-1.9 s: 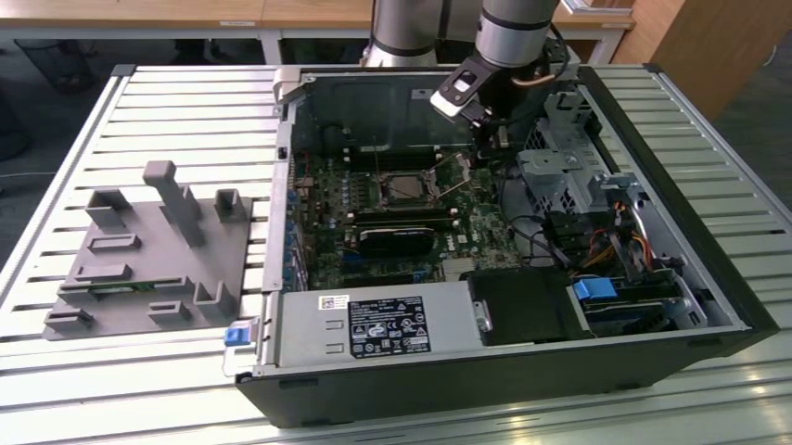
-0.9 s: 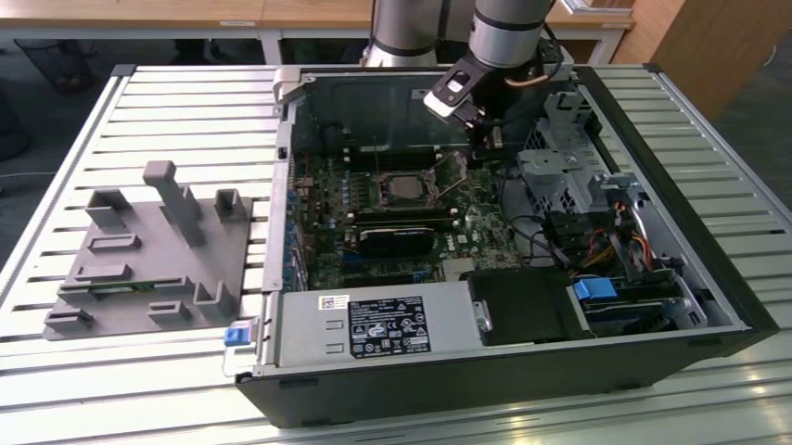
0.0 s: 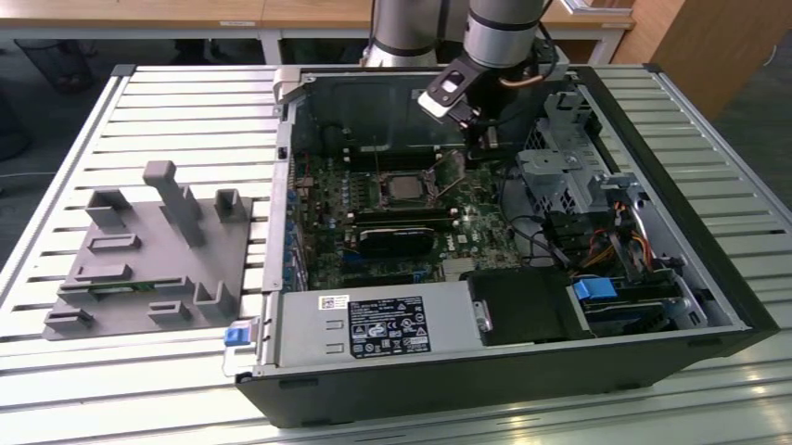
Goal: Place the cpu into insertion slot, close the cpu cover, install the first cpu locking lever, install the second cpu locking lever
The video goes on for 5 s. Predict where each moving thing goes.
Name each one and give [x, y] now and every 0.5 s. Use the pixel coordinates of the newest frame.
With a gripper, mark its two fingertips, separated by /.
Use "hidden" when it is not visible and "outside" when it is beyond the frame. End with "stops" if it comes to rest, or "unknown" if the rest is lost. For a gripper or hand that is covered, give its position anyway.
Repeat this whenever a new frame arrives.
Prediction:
metal cpu cover: [448, 173] [447, 172] [445, 171] [442, 170] [438, 170] [433, 169] [429, 169] [425, 170] [423, 171] stops
gripper: [471, 170]/[471, 169] [468, 170]/[468, 169] [464, 171]/[464, 169] [459, 171]/[458, 170] [451, 171]/[451, 170] [444, 171]/[443, 170] [437, 172]/[437, 171] [433, 172]/[432, 171] [428, 173]/[428, 172] [427, 174]/[426, 173] [423, 178]/[423, 177]

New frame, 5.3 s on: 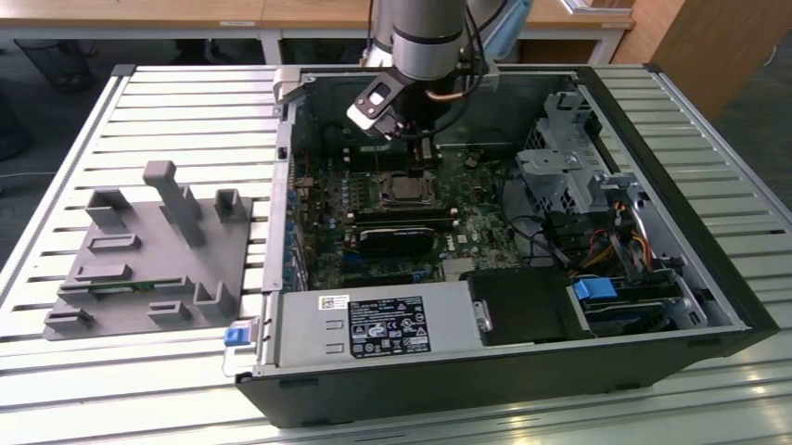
metal cpu cover: [415, 174] [412, 177] [410, 179] [408, 182] stops
gripper: [417, 179]/[417, 178] [410, 181]/[409, 180] [406, 182]/[406, 181] [402, 183]/[402, 182] stops

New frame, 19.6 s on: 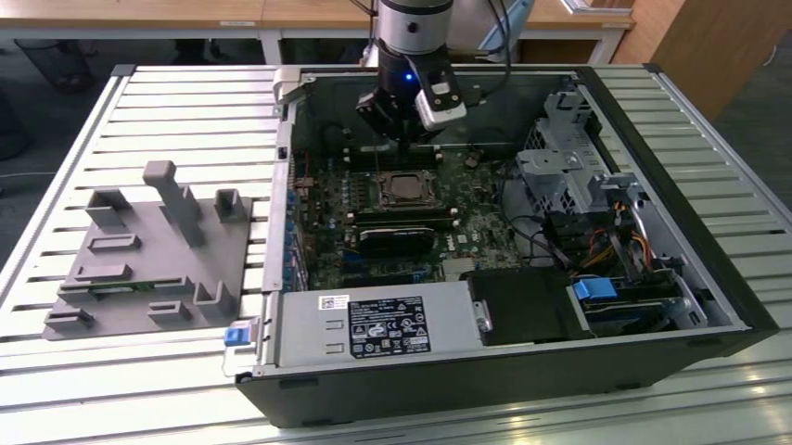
gripper: [405, 161]/[404, 161] [405, 161]/[403, 161] [400, 161]/[399, 161] [399, 161]/[397, 161] [391, 161]/[389, 161] [384, 160]/[382, 160] [379, 160]/[378, 160] [376, 159]/[374, 159] [373, 158]/[372, 158] [372, 154]/[370, 154] [370, 152]/[369, 152]

